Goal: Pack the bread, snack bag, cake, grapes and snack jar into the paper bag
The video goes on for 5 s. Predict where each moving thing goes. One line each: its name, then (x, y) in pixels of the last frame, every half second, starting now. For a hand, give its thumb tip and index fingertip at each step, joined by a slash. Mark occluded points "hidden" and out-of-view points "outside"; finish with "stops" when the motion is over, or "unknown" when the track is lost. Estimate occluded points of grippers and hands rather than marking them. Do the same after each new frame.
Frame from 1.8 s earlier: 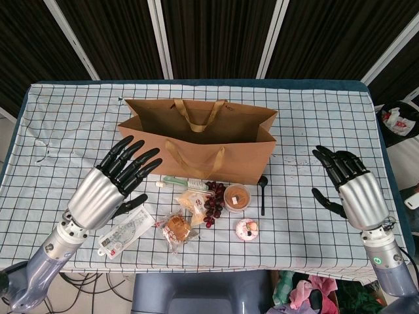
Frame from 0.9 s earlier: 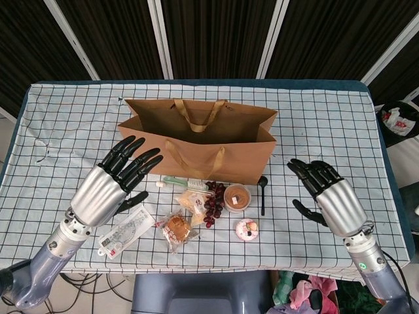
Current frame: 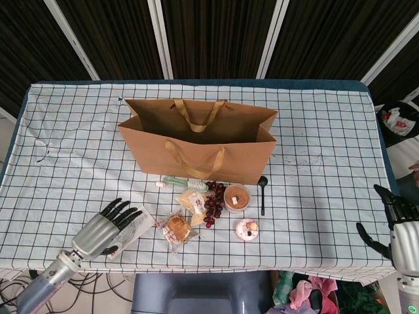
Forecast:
wrapped bread bun: (177, 230) (177, 230) (178, 230) (179, 230) (175, 226) (161, 202) (168, 144) hidden hidden hidden hidden
left robot hand: (117, 247)/(141, 212) (145, 240)/(168, 208) (166, 242)/(190, 217) (166, 241)/(190, 218) (162, 236)/(184, 215) (145, 213)/(166, 190) (153, 159)/(173, 131) (163, 143)/(186, 105) (163, 143)/(185, 99) (134, 183)/(147, 146) (139, 225)/(160, 198)
right robot hand: (358, 224)/(375, 186) (361, 222)/(379, 184) (359, 220)/(376, 183) (359, 219)/(375, 183) (358, 219)/(373, 183) (360, 217)/(375, 181) (364, 216)/(379, 180) (368, 215)/(384, 179) (372, 214)/(389, 179) stops

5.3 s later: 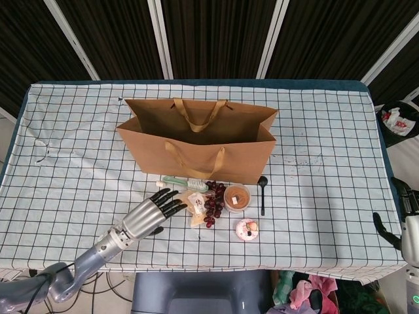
pale yellow snack bag: (194, 206) (194, 206) (195, 207) (196, 208) (195, 210) (192, 205) (180, 186) (192, 141) (204, 134) (206, 154) hidden
left robot hand: (162, 229)/(186, 205) (183, 221)/(207, 199) (190, 216)/(211, 195) (191, 215)/(209, 198) (187, 215)/(202, 200) (178, 210)/(196, 191) (164, 201)/(183, 177) (177, 152)/(195, 123) (190, 139)/(206, 106) (185, 140)/(199, 103) (139, 158)/(147, 119)

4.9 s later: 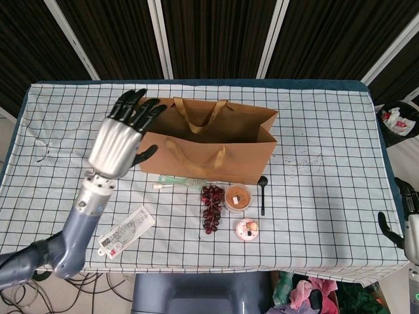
small pink cake: (247, 229) (247, 229) (247, 229) (247, 229) (247, 229) (247, 228) (268, 206) (298, 160) (278, 129) (237, 124) (231, 148)
left robot hand: (156, 147)/(165, 107) (83, 198)/(86, 161) (62, 224)/(63, 186) (65, 223)/(65, 184) (64, 221)/(63, 182) (63, 221)/(61, 181) (63, 221)/(60, 181) (64, 222)/(61, 182) (63, 221)/(60, 181) stops
right robot hand: (380, 213)/(395, 179) (344, 230)/(350, 192) (293, 246)/(284, 208) (262, 243)/(249, 208) (253, 243)/(240, 211) (247, 241)/(237, 212) (265, 220)/(263, 193) (291, 176)/(297, 145) (273, 147)/(275, 113) (239, 143)/(230, 109) (233, 142)/(225, 97)

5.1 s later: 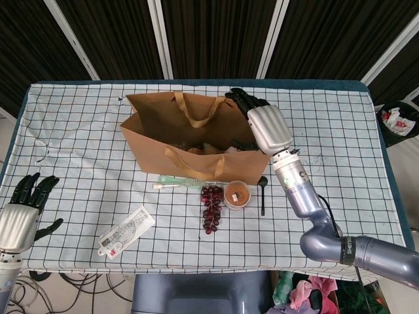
bunch of dark red grapes: (212, 208) (212, 208) (212, 208) (212, 208) (212, 208) (212, 208) (212, 208) (212, 208) (212, 206) (213, 200) (213, 199)
clear round snack jar: (237, 195) (237, 195) (237, 195) (237, 195) (237, 195) (237, 195) (237, 195) (237, 195) (239, 195) (245, 196) (247, 197)
left robot hand: (62, 220)/(58, 179) (57, 218)/(50, 177) (59, 218)/(52, 177) (56, 217)/(48, 175) (54, 216)/(44, 174) (54, 216)/(44, 174) (55, 217)/(46, 175) (54, 216)/(44, 174) (54, 216)/(44, 173) (55, 217)/(45, 174) (56, 218)/(47, 175)
right robot hand: (234, 142)/(227, 94) (296, 130)/(312, 79) (322, 194)/(325, 150) (263, 230)/(247, 191) (223, 232)/(197, 202) (215, 226)/(192, 197) (213, 224)/(192, 198) (214, 222)/(195, 198) (215, 217)/(199, 198) (216, 211)/(204, 195) (215, 210)/(203, 196)

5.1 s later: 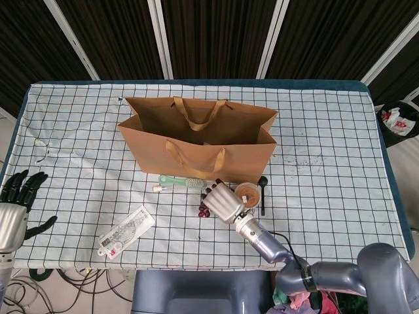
bunch of dark red grapes: (213, 199) (217, 199) (236, 189) (261, 157) (246, 130) (220, 121) hidden hidden hidden hidden hidden
clear tube with white stopper: (183, 186) (183, 186) (183, 186) (183, 186) (183, 186) (183, 186) (183, 186) (184, 187) (184, 194) (183, 204) (183, 204)
left robot hand: (56, 218)/(47, 175) (56, 218)/(48, 176) (57, 219)/(49, 176) (55, 219)/(45, 177) (52, 219)/(41, 177) (51, 219)/(40, 177) (50, 220)/(38, 177) (50, 220)/(39, 177) (49, 220)/(37, 176) stops
right robot hand: (215, 211)/(202, 196) (217, 212)/(205, 196) (235, 200)/(225, 183) (260, 172)/(248, 145) (247, 146)/(233, 116) (220, 135)/(204, 106) (236, 129)/(222, 94) (287, 143)/(281, 107) (295, 190)/(287, 157) (261, 217)/(249, 183) (250, 213)/(237, 180)

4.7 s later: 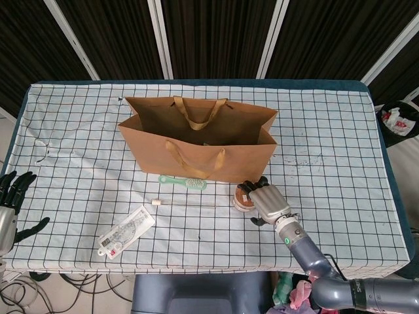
clear round snack jar: (247, 197) (245, 192) (245, 198) (245, 196) (244, 195) (280, 175) (315, 122) (255, 109) (221, 122) (232, 131) hidden
right robot hand: (252, 219)/(238, 186) (249, 210)/(237, 177) (245, 213)/(232, 181) (247, 211)/(234, 179) (246, 209)/(235, 179) (279, 191)/(277, 157) (308, 142)/(321, 101) (254, 132)/(256, 87) (223, 139)/(218, 99) (236, 137)/(234, 92) (255, 134)/(254, 86)

